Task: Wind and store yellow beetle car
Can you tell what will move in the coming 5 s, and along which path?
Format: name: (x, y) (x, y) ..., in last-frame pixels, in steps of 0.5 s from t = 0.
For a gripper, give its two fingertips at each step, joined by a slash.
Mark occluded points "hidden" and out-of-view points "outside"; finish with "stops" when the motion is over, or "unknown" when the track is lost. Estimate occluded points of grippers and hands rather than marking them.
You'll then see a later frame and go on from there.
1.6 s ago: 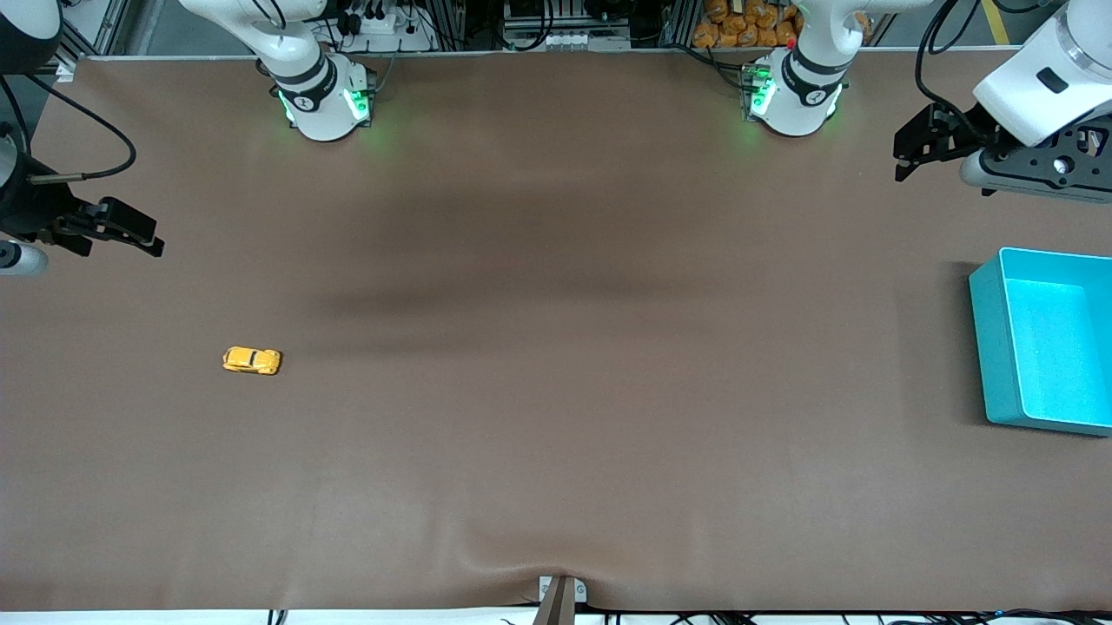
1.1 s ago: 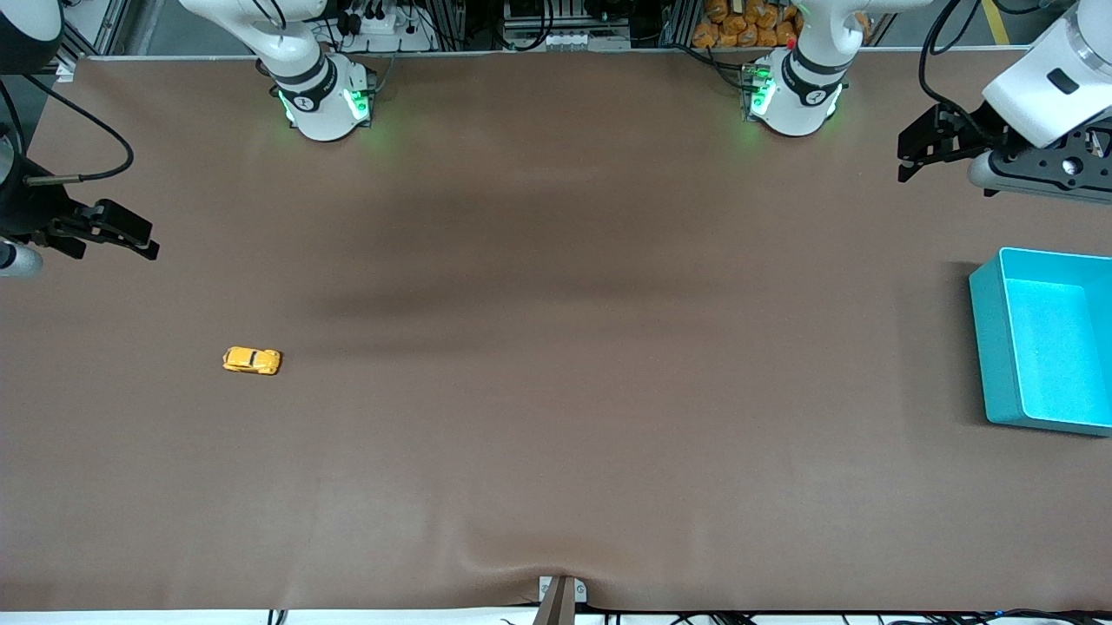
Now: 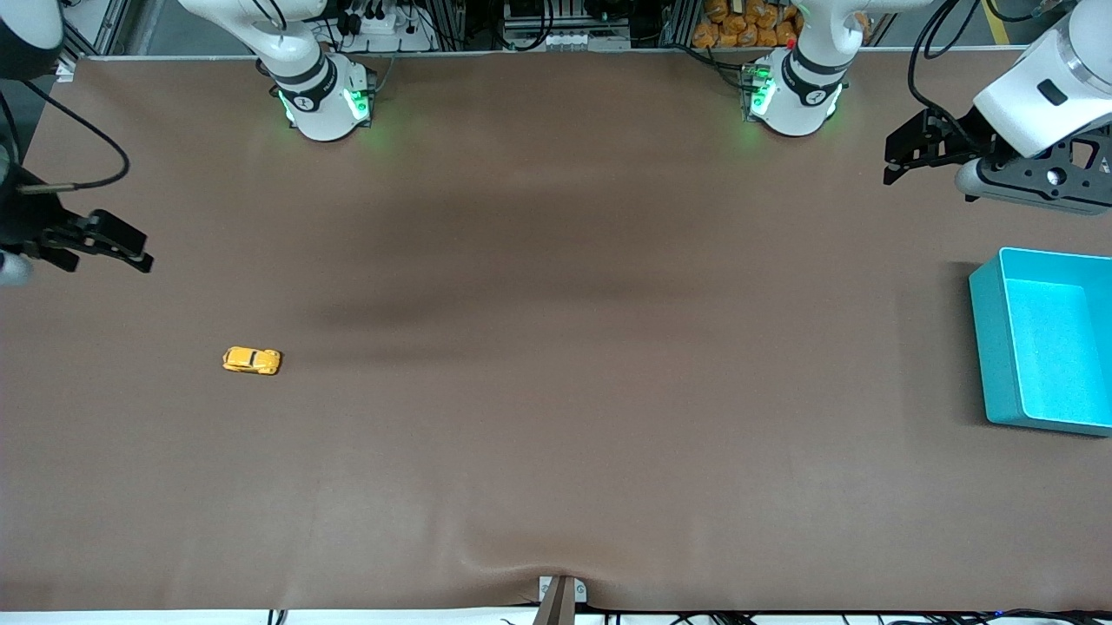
robot's right gripper: (79, 265)/(147, 266) (109, 300)/(175, 290) (123, 343)/(185, 312) (124, 384)/(167, 334) (143, 402)/(175, 350) (179, 416)/(198, 365) (209, 404)/(222, 356) (234, 391)/(244, 345) (237, 384)/(244, 341) (235, 378)/(244, 337) (237, 372)/(245, 336)

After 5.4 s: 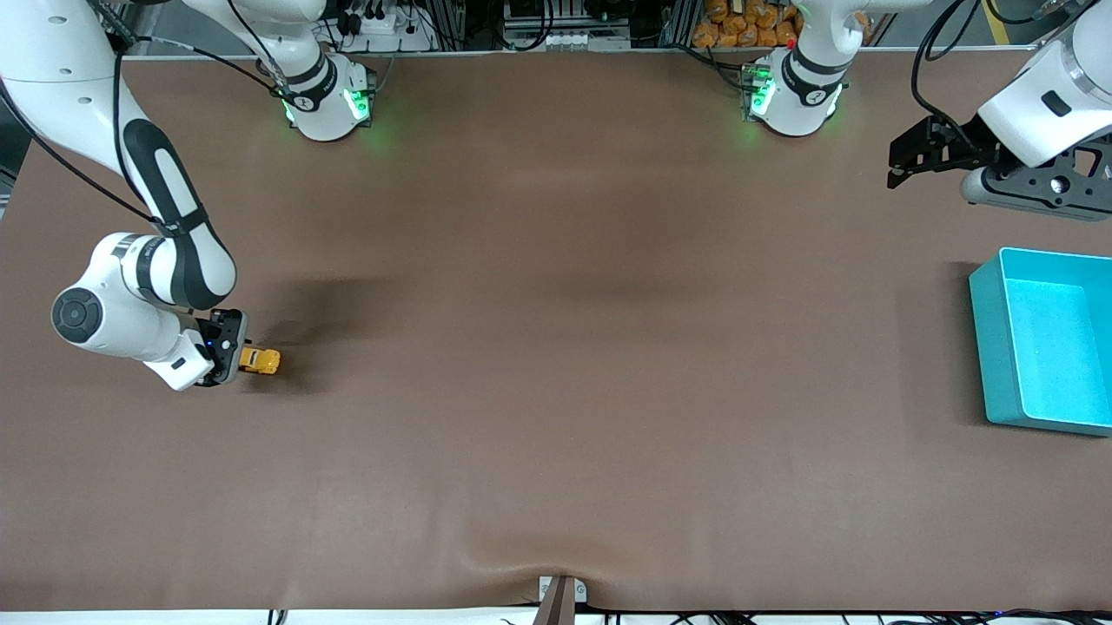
yellow beetle toy car: (252, 361) (252, 361) (249, 359) (236, 359) (224, 358) (211, 358) (198, 358) (189, 356) (188, 356) stops
robot's right gripper: (239, 367)/(245, 341) (240, 366)/(244, 346) (238, 366)/(241, 347) (224, 365)/(227, 347) (210, 365)/(214, 346) (197, 364)/(201, 346) (183, 364)/(187, 345) (175, 363)/(180, 345) (173, 363)/(177, 345) (172, 363)/(177, 345) (164, 363)/(169, 344)

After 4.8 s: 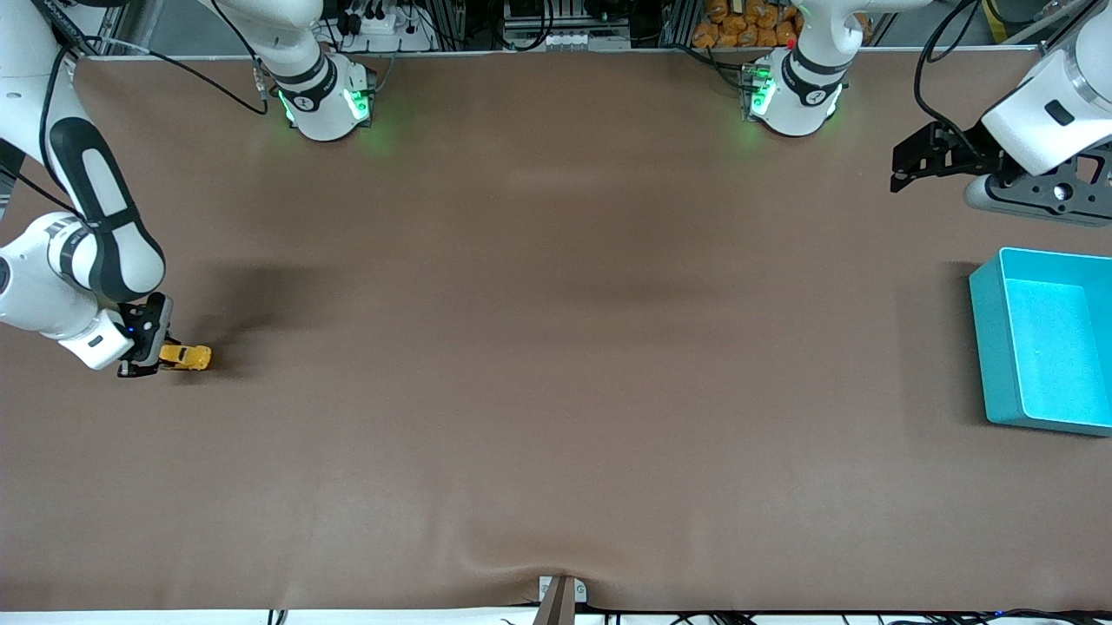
yellow beetle toy car: (184, 356) (172, 356) (181, 357) (348, 359) (560, 360) (772, 361) (906, 352) (945, 347) stops
robot's left gripper: (897, 185)/(970, 198) (896, 187)/(968, 201) (896, 188)/(968, 201) (895, 188)/(968, 201) (928, 210)/(999, 211) (990, 254)/(1044, 222) (968, 302)/(999, 253) (997, 323)/(1003, 270) (990, 340)/(976, 291) (978, 350)/(961, 305) (966, 359)/(950, 316)
robot's right gripper: (170, 363)/(174, 345) (159, 363)/(164, 344) (161, 365)/(168, 330) (78, 377)/(85, 324) (68, 379)/(77, 325) (71, 376)/(81, 321) (89, 372)/(102, 316) (105, 361)/(132, 306) (115, 339)/(155, 288) (102, 281)/(161, 248) (88, 238)/(151, 225)

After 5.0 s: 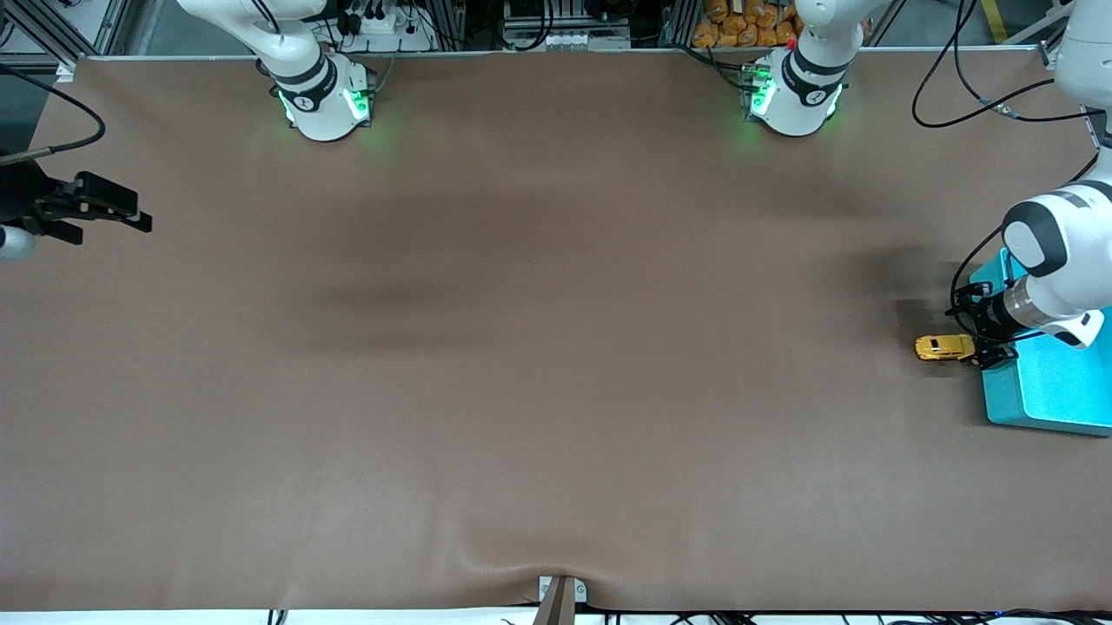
yellow beetle toy car: (945, 347) (945, 347) (948, 345) (957, 336) (1017, 327) (1072, 322) (1085, 326) (1074, 331) (1062, 332) (1062, 334) (1053, 340)
robot's left gripper: (965, 359)/(950, 316) (956, 361)/(943, 323) (956, 357)/(950, 337) (957, 349)/(957, 328) (1010, 340)/(1023, 323) (1072, 330)/(1095, 321) (1083, 334)/(1109, 333) (1060, 335)/(1083, 336) (1044, 337)/(1066, 339) (1049, 337)/(1072, 339) (1041, 340)/(1074, 344)

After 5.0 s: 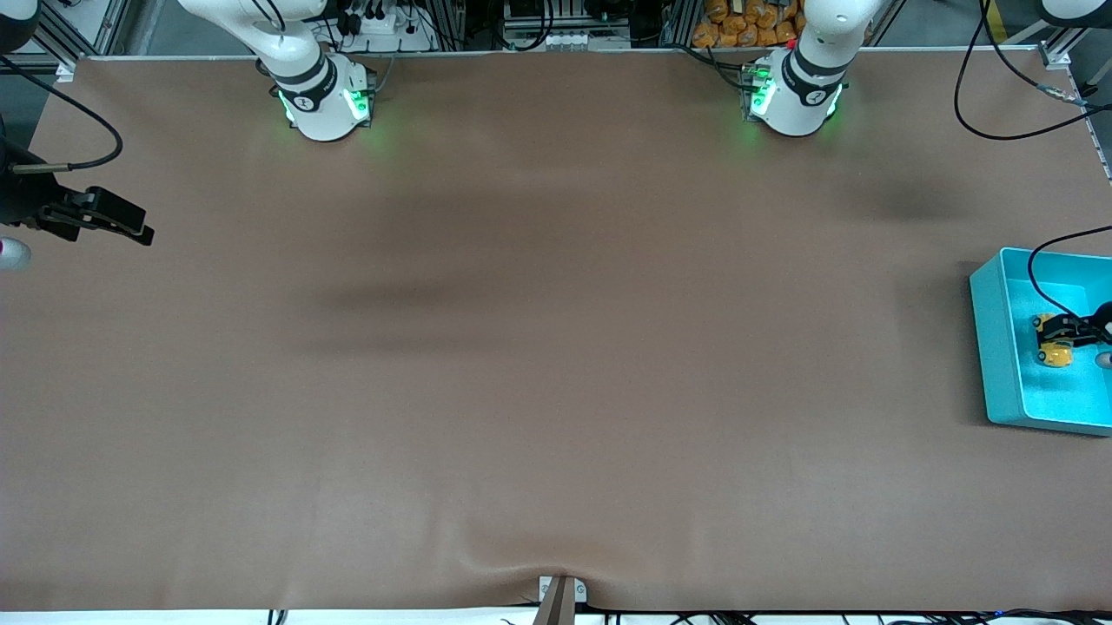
robot's left gripper: (1042, 339)/(1071, 343) (1076, 331)/outside (1083, 321)/outside (993, 323)/(1058, 321) (948, 278)/(1019, 275) (956, 232)/(1030, 230) (945, 218)/(1019, 217) (956, 196)/(1032, 194) stops

